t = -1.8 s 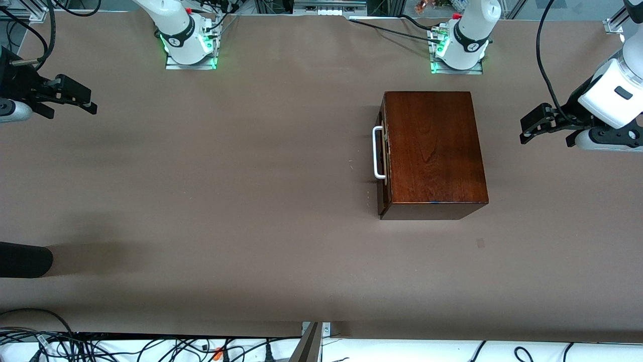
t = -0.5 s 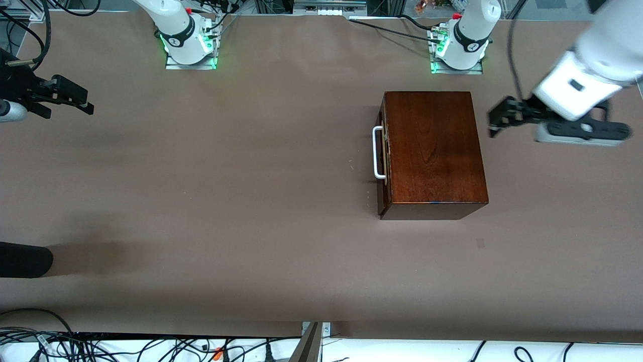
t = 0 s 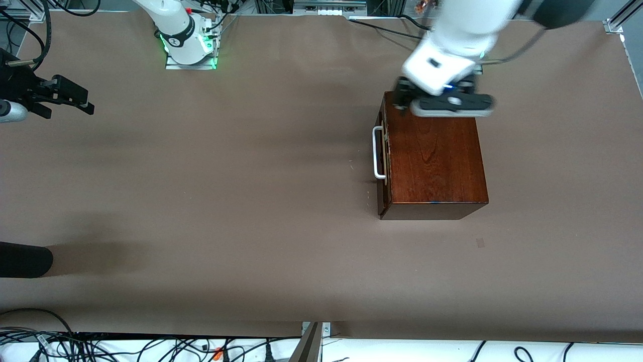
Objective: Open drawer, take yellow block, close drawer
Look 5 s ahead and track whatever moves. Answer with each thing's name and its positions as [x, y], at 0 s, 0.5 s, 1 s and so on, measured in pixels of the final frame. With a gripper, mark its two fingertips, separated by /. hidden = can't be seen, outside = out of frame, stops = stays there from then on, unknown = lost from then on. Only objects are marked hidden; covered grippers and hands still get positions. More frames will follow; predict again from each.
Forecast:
wooden drawer with white handle: [426, 153] [426, 153] [426, 153] [426, 153] [426, 153] [426, 153] [426, 153] [425, 153] [420, 153] [408, 153] [397, 153]
robot's left gripper: [401, 113]/[442, 113] [347, 115]/[383, 113] [345, 141]/[378, 139] [346, 150]/[376, 148] [349, 155]/[379, 153] [351, 158]/[380, 154] [350, 160]/[377, 155] [349, 159]/[376, 155] [343, 156]/[370, 152] [330, 154]/[357, 150] [318, 154]/[345, 149]

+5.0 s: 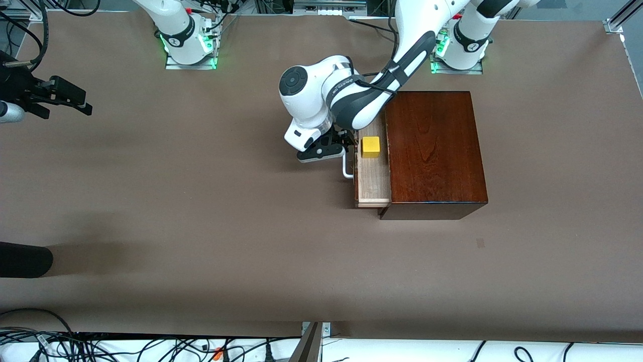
wooden drawer with white handle: [397, 153] [387, 153] [381, 153] stops
yellow block: [371, 147] [360, 147] [354, 147] stops
robot's left gripper: [318, 154]/[345, 149] [308, 153]/[335, 148] [300, 153]/[327, 148] [315, 147]/[349, 140] [387, 156]/[425, 147] [466, 157]/[505, 156] [519, 139]/[560, 141] [529, 135]/[571, 141] stops
robot's right gripper: [50, 115]/[89, 111] [47, 115]/[86, 112] [47, 115]/[86, 112] [50, 117]/[88, 114] [92, 119]/[129, 110] [193, 105]/[225, 83] [293, 127]/[313, 101] [338, 154]/[348, 129] [356, 152]/[360, 128] [352, 157]/[354, 132] [350, 159]/[351, 135]

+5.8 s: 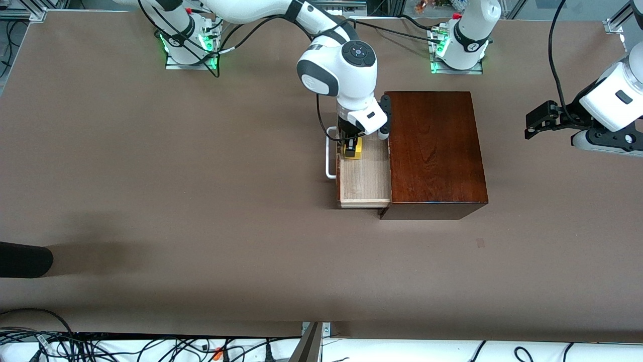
wooden drawer with white handle: [380, 153] [380, 153] [380, 153] [380, 153] [380, 153] [380, 153] [380, 153] [380, 153] [380, 153] [386, 153] [400, 153]
yellow block: [353, 147] [335, 142] [247, 168] [178, 183] [172, 182] [183, 181] stops
robot's left gripper: [528, 135]/[571, 141] [528, 135]/[572, 140] [526, 133]/[569, 140] [449, 118]/[488, 134] [357, 93]/[384, 119] [329, 99]/[335, 130] [322, 115]/[318, 143] [324, 132]/[319, 158] [331, 133]/[326, 159] [340, 134]/[337, 161] [354, 139]/[353, 166]
robot's right gripper: [350, 156]/[351, 141] [337, 147]/[341, 130] [233, 171]/[246, 153] [153, 186]/[170, 171] [157, 185]/[175, 174] [170, 182]/[187, 176] [170, 178]/[186, 175] [169, 177]/[184, 176] [159, 180]/[184, 178] [129, 176]/[159, 173] [83, 145]/[121, 142]

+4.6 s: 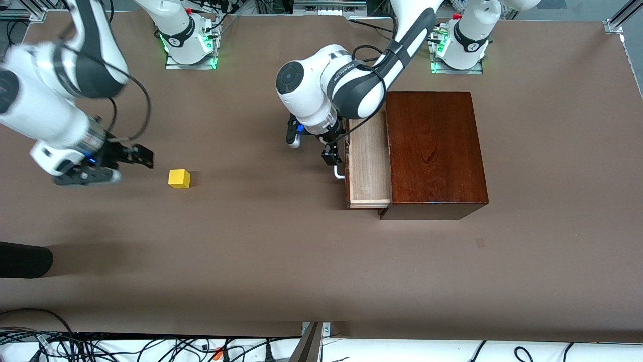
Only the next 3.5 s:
wooden drawer with white handle: [388, 153] [404, 153] [421, 153] stops
robot's left gripper: [343, 135]/[339, 162] [361, 141]/[360, 168] [383, 145]/[384, 173] [383, 145]/[385, 173] [349, 132]/[362, 155] [366, 119]/[396, 136] [448, 128]/[490, 140] [506, 133]/[551, 138]
robot's right gripper: [115, 167]/[148, 164] [76, 140]/[115, 137] [73, 138]/[112, 135] [64, 136]/[105, 133] stops

